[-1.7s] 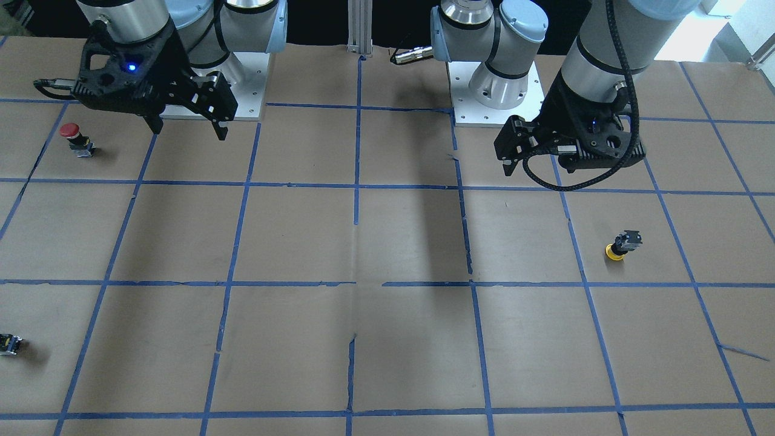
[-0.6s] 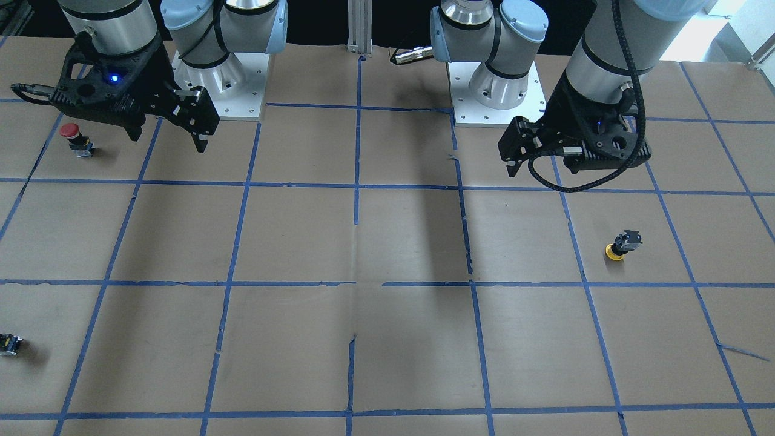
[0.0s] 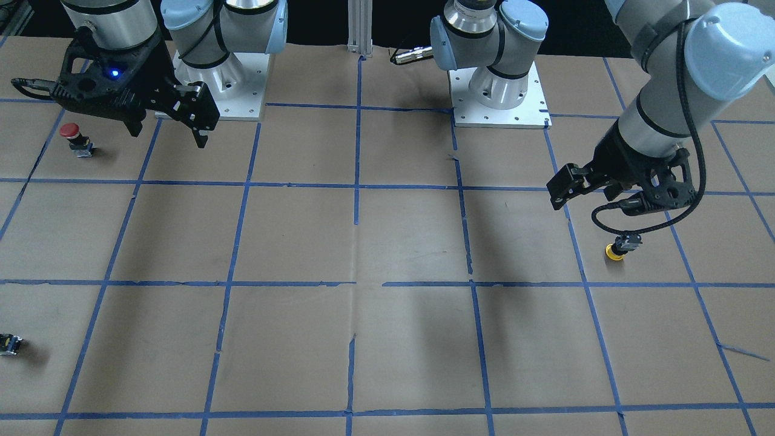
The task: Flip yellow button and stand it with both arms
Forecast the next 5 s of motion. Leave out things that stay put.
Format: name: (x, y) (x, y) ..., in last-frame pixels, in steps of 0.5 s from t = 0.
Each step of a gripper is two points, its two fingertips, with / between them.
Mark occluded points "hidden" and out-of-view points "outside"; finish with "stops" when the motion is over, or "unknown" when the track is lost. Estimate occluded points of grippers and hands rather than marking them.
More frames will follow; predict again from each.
yellow push button: (622, 246) (622, 246) (622, 246) (622, 246) (622, 246) (622, 246) (605, 250) (567, 258) (454, 232) (332, 194) (298, 140)
robot's left gripper: (604, 196)/(555, 204) (631, 218)/(587, 221) (661, 227)/(619, 224) (656, 241)/(617, 236) (645, 243)/(608, 238) (632, 243)/(614, 240) (628, 246)/(610, 243) (553, 258)/(536, 251) (434, 245)/(421, 232) (335, 188)/(323, 168) (310, 144)/(303, 122)
robot's right gripper: (200, 143)/(141, 132) (207, 144)/(152, 132) (230, 145)/(191, 121) (244, 149)/(211, 120) (252, 149)/(226, 116) (258, 145)/(238, 109) (255, 146)/(241, 108) (238, 152)/(234, 110) (255, 142)/(255, 101) (271, 139)/(273, 97) (267, 154)/(270, 109)

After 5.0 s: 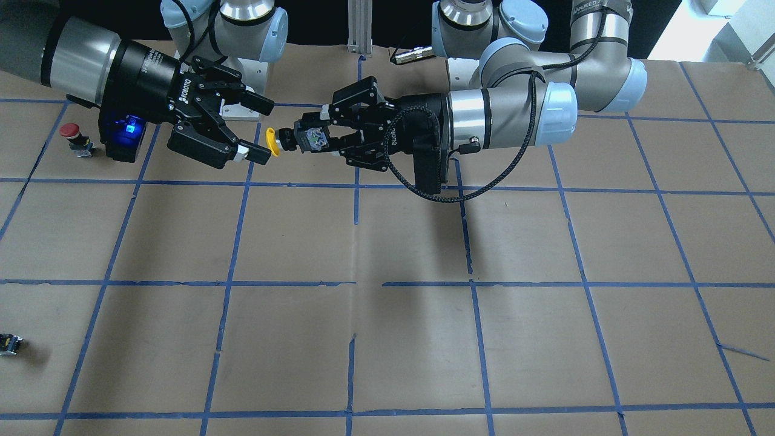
yellow push button: (298, 140) (295, 130) (293, 120) (292, 114) (292, 113) (292, 110) (291, 108) (291, 105) (273, 115) (207, 132) (145, 150)
robot's left gripper: (310, 144)/(303, 122) (306, 126)/(300, 102) (305, 123)/(300, 99) (305, 118)/(300, 94) (305, 118)/(300, 94) (305, 117)/(299, 93) (304, 116)/(299, 92) (310, 125)/(301, 85) (319, 132)/(304, 81) (346, 161)/(314, 121) (420, 183)/(376, 169)
robot's right gripper: (267, 154)/(270, 109) (259, 147)/(260, 100) (263, 130)/(265, 83) (273, 131)/(273, 86) (282, 129)/(280, 86) (285, 122)/(284, 96) (286, 119)/(285, 100) (286, 119)/(284, 100) (269, 128)/(269, 110) (210, 147)/(203, 137) (145, 155)/(124, 159)

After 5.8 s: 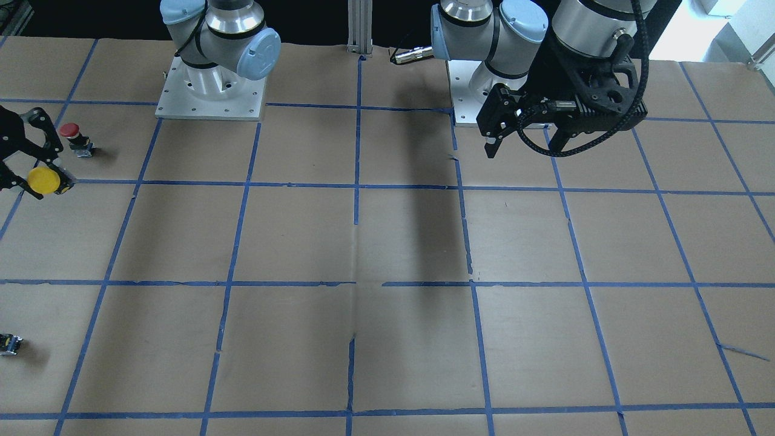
yellow push button: (50, 180) (41, 201) (33, 220) (37, 221) (41, 222) (45, 223) (47, 224) (50, 225) stops
robot's right gripper: (55, 185)/(34, 201) (52, 203)/(36, 219) (48, 215)/(33, 231) (51, 218)/(39, 233) (52, 215)/(40, 230) (57, 217)/(46, 232) (59, 217)/(48, 232) (60, 213)/(44, 234) (45, 208)/(21, 237) (28, 185)/(1, 218) (14, 160)/outside

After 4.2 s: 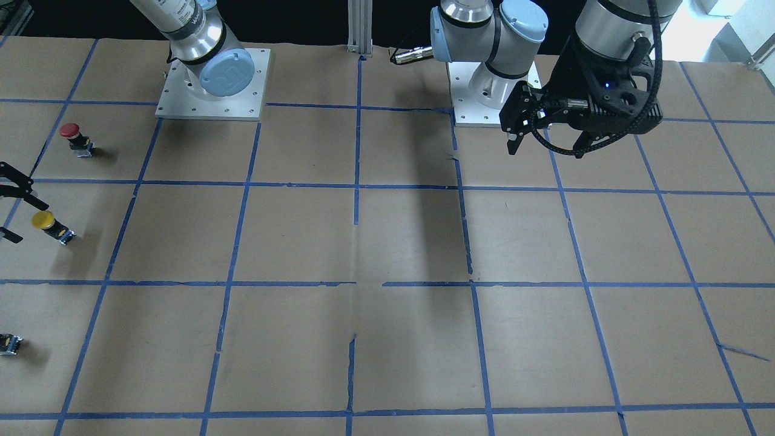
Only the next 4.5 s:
robot's right gripper: (40, 205)/(16, 235) (20, 174)/outside (26, 158)/outside (93, 173)/(37, 192) (181, 166)/(128, 163) (230, 132)/(174, 125) (220, 103)/(163, 94) (196, 114)/(142, 102) (209, 133)/(152, 123) (208, 137)/(152, 129)

